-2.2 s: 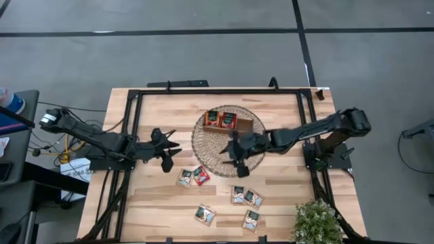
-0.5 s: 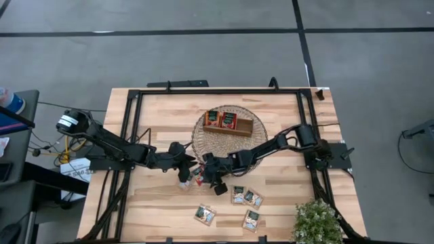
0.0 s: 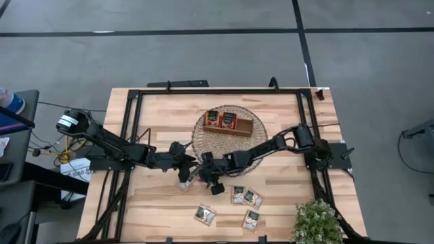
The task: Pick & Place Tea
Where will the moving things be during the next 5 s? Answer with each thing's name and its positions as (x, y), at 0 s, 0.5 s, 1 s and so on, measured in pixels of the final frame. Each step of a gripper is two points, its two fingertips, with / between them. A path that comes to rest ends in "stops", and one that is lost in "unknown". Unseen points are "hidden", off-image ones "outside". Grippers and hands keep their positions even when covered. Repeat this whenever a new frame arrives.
red tea packet: (201, 174) (208, 161) (208, 163) (206, 162) (204, 161) (201, 156) (200, 160) (199, 165) (198, 166) hidden hidden
robot's left gripper: (197, 160)/(198, 163) (201, 158)/(203, 161) (201, 158)/(202, 161) (201, 157)/(202, 160) (200, 157)/(201, 159) (199, 154)/(199, 154) (198, 157)/(198, 157) (199, 165)/(199, 165) (199, 164)/(199, 164) (200, 160)/(201, 166) (200, 162)/(201, 168)
robot's right gripper: (202, 178)/(202, 177) (207, 164)/(207, 164) (208, 166)/(208, 166) (206, 166)/(206, 166) (204, 165)/(204, 164) (206, 172)/(205, 166) (207, 162)/(207, 153) (202, 164)/(202, 159) (201, 167)/(201, 167) (210, 161)/(210, 161) (223, 128)/(223, 128)

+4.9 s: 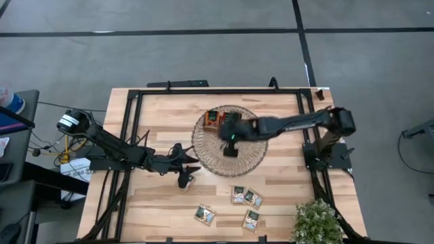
robot's left gripper: (200, 162)/(201, 168) (200, 162)/(201, 168) (200, 162)/(201, 169) (200, 162)/(201, 168) (200, 162)/(201, 168) (200, 162)/(201, 168) (200, 162)/(201, 168) (200, 164)/(201, 170) (186, 170)/(190, 174) (182, 174)/(186, 178) (182, 175)/(187, 178)
robot's right gripper: (221, 135)/(221, 135) (229, 121)/(229, 121) (228, 126)/(228, 126) (227, 128)/(228, 124) (226, 125)/(227, 125) (226, 127)/(226, 127) (225, 126)/(225, 124) (225, 119)/(226, 118) (236, 126)/(237, 121) (237, 142)/(237, 133) (235, 150)/(235, 141)

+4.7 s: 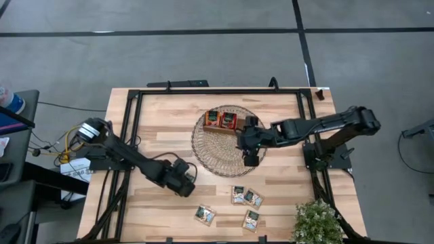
beige tea packet: (186, 182) hidden hidden hidden hidden hidden hidden (211, 150) (213, 152) (216, 155) (216, 155)
robot's left gripper: (182, 176)/(186, 180) (187, 173)/(188, 174) (197, 173)/(197, 173) (189, 171)/(192, 175) (188, 171)/(194, 176) (193, 171)/(193, 171) (203, 165)/(203, 165) (209, 146)/(210, 147) (217, 150)/(217, 150) stops
robot's right gripper: (236, 147)/(236, 137) (235, 152)/(235, 142) (235, 151)/(235, 144) (235, 157)/(235, 148) (235, 157)/(235, 148) (233, 156)/(233, 148) (228, 167)/(227, 158) (224, 163)/(224, 155) (223, 158)/(224, 150) (219, 154)/(219, 146) (220, 151)/(220, 151)

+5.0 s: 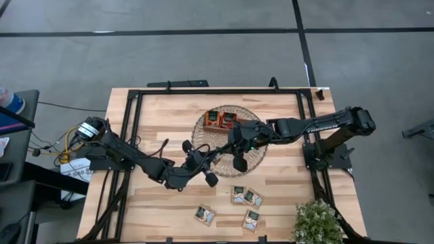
beige tea packet: (216, 155) (219, 159) hidden (244, 120) hidden hidden (246, 123) stops
robot's left gripper: (219, 151)/(219, 151) (211, 147)/(217, 154) (190, 149)/(198, 157) (187, 150)/(188, 159) (189, 139)/(192, 147) (190, 140)/(192, 149) (188, 140)/(191, 148) (178, 137)/(182, 144) (183, 167)/(186, 172) (195, 187)/(199, 193) (203, 212)/(208, 219)
robot's right gripper: (220, 151)/(220, 151) (224, 156)/(224, 156) (244, 127)/(244, 127) (248, 119)/(248, 119) (250, 118)/(250, 118) (249, 120)/(249, 119) (250, 120)/(251, 116) (249, 146)/(249, 142) (248, 170)/(248, 166) (253, 170)/(253, 166) (268, 169)/(268, 165)

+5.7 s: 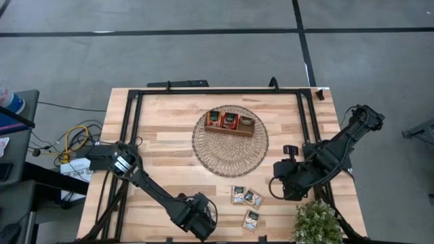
beige tea packet: hidden hidden (207, 203) (218, 196) (226, 193) (230, 192) (231, 193) (233, 193) (235, 191) (237, 175) (240, 150)
robot's left gripper: (195, 210)/(201, 216) (196, 211)/(197, 211) (199, 200)/(199, 200) (214, 189)/(214, 189) (222, 187)/(222, 187) (224, 186)/(224, 186) (226, 186)/(226, 186) (229, 188)/(229, 188) (230, 186)/(231, 189) (221, 192)/(223, 203) (196, 181)/(193, 196)
robot's right gripper: (277, 176)/(277, 171) (274, 180)/(273, 176) (253, 177)/(253, 172) (242, 183)/(240, 178) (239, 192)/(235, 179) (231, 188)/(228, 177) (234, 192)/(231, 185) (233, 189)/(231, 185) (232, 186)/(232, 185) (238, 176)/(238, 176) (247, 146)/(247, 146)

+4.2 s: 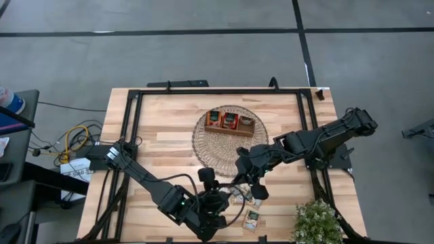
beige tea packet: (236, 190) (238, 165) (241, 139) (242, 124) stops
robot's left gripper: (229, 185)/(231, 193) (211, 194)/(212, 206) (189, 161)/(188, 174) (169, 113)/(169, 121) (153, 104)/(153, 110) (155, 105)/(156, 111) (155, 105)/(155, 112) (160, 104)/(161, 110) (184, 137)/(185, 142) (200, 158)/(201, 162) (204, 158)/(205, 162)
robot's right gripper: (233, 184)/(233, 184) (243, 166)/(243, 166) (245, 128)/(245, 128) (241, 121)/(241, 121) (246, 116)/(246, 116) (246, 118)/(246, 118) (244, 119)/(246, 116) (247, 117)/(250, 111) (249, 135)/(250, 128) (256, 171)/(254, 165) (252, 187)/(249, 182)

